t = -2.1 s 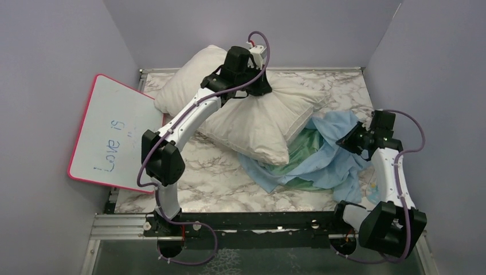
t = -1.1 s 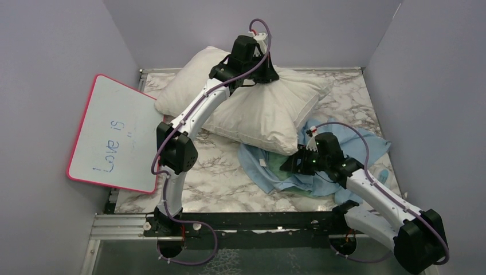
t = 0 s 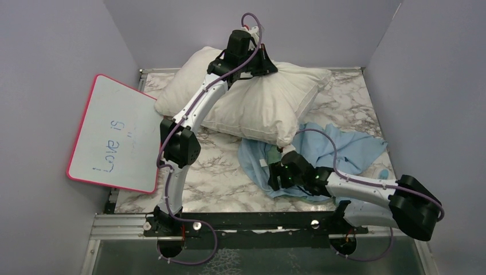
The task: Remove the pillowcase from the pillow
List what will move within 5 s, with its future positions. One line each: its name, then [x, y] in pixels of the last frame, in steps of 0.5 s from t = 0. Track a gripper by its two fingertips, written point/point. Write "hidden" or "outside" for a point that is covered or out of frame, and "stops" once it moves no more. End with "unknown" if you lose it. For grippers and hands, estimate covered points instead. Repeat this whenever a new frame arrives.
white pillow: [245, 97] [245, 97] [245, 97] [241, 100] [240, 103] [241, 105] [241, 105] [241, 105] [241, 105] [241, 105] [246, 108]
blue and green pillowcase: [311, 162] [316, 161] [327, 160] [350, 150] [344, 149] [343, 149] [344, 148] [346, 137] [349, 115] [346, 138] [349, 145]
robot's left gripper: [275, 68]/[275, 68] [274, 68]/[274, 68] [275, 69]/[275, 69] [275, 75]/[275, 75] [276, 84]/[276, 84] [278, 91]/[278, 91] [278, 91]/[278, 91] [278, 92]/[278, 92] [278, 92]/[278, 92] [279, 93]/[279, 93] [288, 99]/[288, 99]
robot's right gripper: [269, 182]/[282, 177] [290, 174]/[290, 174] [322, 152]/[322, 152] [371, 104]/[371, 104] [351, 136]/[361, 145] [326, 137]/[345, 148] [332, 150]/[337, 153] [377, 85]/[378, 86] [376, 113]/[376, 114] [366, 134]/[373, 140] [333, 119]/[345, 128]

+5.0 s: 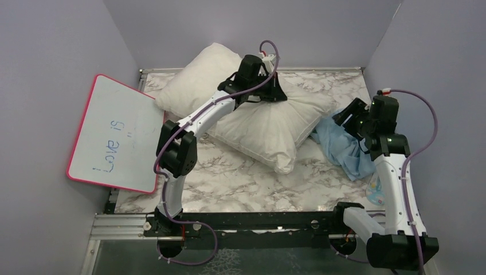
white pillow: [245, 108] [251, 114] [252, 114] [252, 114] [252, 114] [251, 113] [249, 112] [243, 109] [251, 116] [248, 123] [248, 124]
blue and green pillowcase: [349, 145] [357, 144] stops
robot's left gripper: [287, 98]/[287, 98] [277, 99]/[294, 106] [196, 117]/[216, 113] [226, 129]/[227, 128] [240, 145]/[243, 145] [188, 82]/[207, 77] [177, 74]/[191, 68] [184, 97]/[192, 92] [189, 123]/[198, 119] [169, 133]/[189, 125] [167, 117]/[187, 109]
robot's right gripper: [335, 117]/[347, 126] [317, 132]/[329, 141] [316, 115]/[328, 122] [286, 123]/[299, 128] [288, 118]/[302, 124] [299, 130]/[314, 137] [295, 151]/[308, 161] [292, 126]/[308, 132] [297, 121]/[315, 124] [305, 126]/[324, 129] [295, 107]/[305, 108]

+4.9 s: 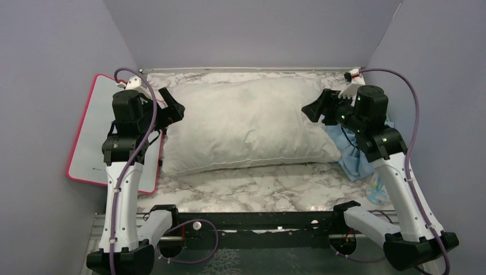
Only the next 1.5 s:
robot's left gripper: [162, 115]/[183, 107] [178, 116]/[198, 109] [183, 98]/[208, 96] [169, 101]/[195, 98]
robot's right gripper: [302, 109]/[316, 109] [298, 123]/[310, 125] [307, 111]/[325, 110] [302, 115]/[321, 114]

